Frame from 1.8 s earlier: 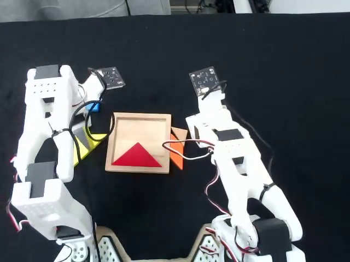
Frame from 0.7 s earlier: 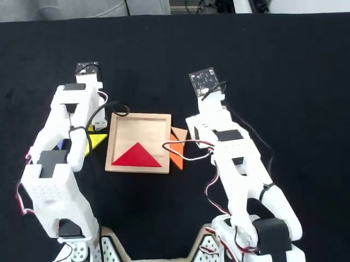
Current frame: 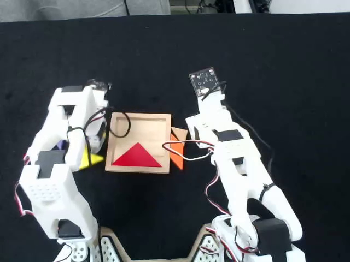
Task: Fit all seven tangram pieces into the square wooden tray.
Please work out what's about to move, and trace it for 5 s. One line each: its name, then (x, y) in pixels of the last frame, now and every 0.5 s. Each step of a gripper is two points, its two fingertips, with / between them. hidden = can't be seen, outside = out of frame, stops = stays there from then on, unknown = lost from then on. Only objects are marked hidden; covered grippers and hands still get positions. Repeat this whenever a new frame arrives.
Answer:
large yellow triangle: (84, 159) (72, 177) (71, 177) (71, 177) (73, 172) (81, 165) (85, 163) (85, 163) (85, 163) (86, 162) (88, 160)
left gripper: (83, 150)/(87, 150) (69, 170)/(74, 171) (54, 189)/(58, 191) (51, 190)/(56, 191) (50, 177)/(54, 178) (59, 157)/(63, 157) (59, 155)/(64, 155) (53, 163)/(57, 164) (54, 171)/(58, 173) (61, 164)/(66, 166) (69, 157)/(74, 158)

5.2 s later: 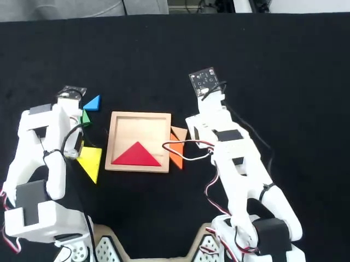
large yellow triangle: (88, 159) (88, 159) (88, 159) (85, 159) (81, 158) (77, 156) (73, 154) (70, 153) stops
left gripper: (71, 154)/(76, 156) (77, 144)/(82, 145) (84, 154)/(89, 155) (88, 165)/(93, 166) (88, 171)/(95, 173) (80, 162)/(95, 164) (71, 153)/(95, 155) (65, 148)/(95, 150) (64, 148)/(94, 151) (63, 148)/(94, 152) (60, 148)/(92, 154)

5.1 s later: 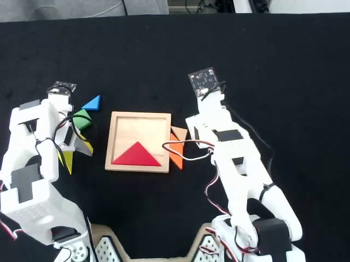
large yellow triangle: (67, 153) (83, 154) (83, 154) (81, 154) (81, 155) (80, 155) (80, 155) (80, 156) (80, 159) (82, 165) (82, 166)
left gripper: (59, 148)/(92, 154) (75, 146)/(106, 151) (75, 146)/(106, 153) (73, 146)/(103, 153) (72, 147)/(101, 157) (71, 148)/(101, 160) (72, 147)/(100, 157) (72, 147)/(97, 159) (70, 152)/(96, 168) (68, 162)/(93, 181) (69, 165)/(93, 184)

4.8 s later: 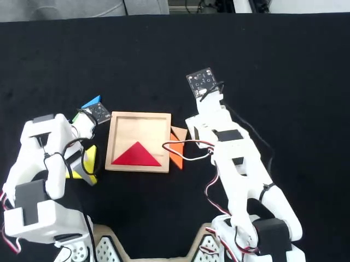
large yellow triangle: (83, 167) (82, 165) (82, 164) (81, 159) (80, 157) (80, 158) (80, 158) (80, 158) (80, 157) (79, 155) (81, 150)
left gripper: (68, 165)/(94, 185) (69, 165)/(92, 183) (70, 164)/(91, 181) (68, 158)/(91, 174) (67, 148)/(94, 164) (68, 145)/(96, 159) (69, 153)/(96, 170) (69, 155)/(97, 173) (70, 154)/(95, 170) (70, 153)/(93, 168) (74, 148)/(99, 159)

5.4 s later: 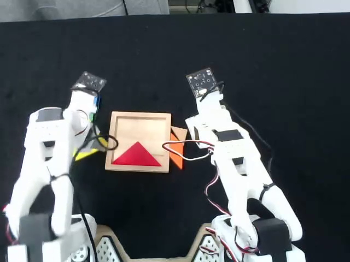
large yellow triangle: (84, 145) (116, 138) (122, 137) (124, 137) (124, 137) (124, 137) (124, 137) (120, 141) (117, 145) stops
left gripper: (78, 143)/(105, 150) (109, 132)/(137, 130) (116, 134)/(142, 135) (116, 134)/(149, 132) (80, 130)/(119, 124) (54, 158)/(88, 148) (45, 167)/(76, 153) (44, 169)/(74, 153) stops
right gripper: (203, 139)/(208, 137) (218, 136)/(223, 135) (220, 134)/(225, 133) (220, 134)/(225, 133) (215, 134)/(220, 133) (179, 137)/(184, 134) (145, 133)/(149, 130) (132, 137)/(135, 134) (128, 143)/(131, 139) (139, 144)/(142, 141) (148, 141)/(152, 137)

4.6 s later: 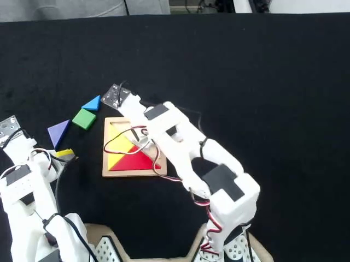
orange parallelogram: hidden (176, 151) (176, 151) (176, 151) (176, 151) (176, 150) (177, 147) (177, 146) (177, 138) (162, 138) (146, 140)
right gripper: (142, 145)/(145, 141) (150, 140)/(154, 136) (172, 138)/(180, 134) (173, 143)/(188, 138) (170, 148)/(189, 143) (169, 149)/(185, 145) (171, 148)/(184, 145) (171, 148)/(183, 145) (171, 140)/(184, 136) (156, 141)/(168, 136) (141, 143)/(153, 138)

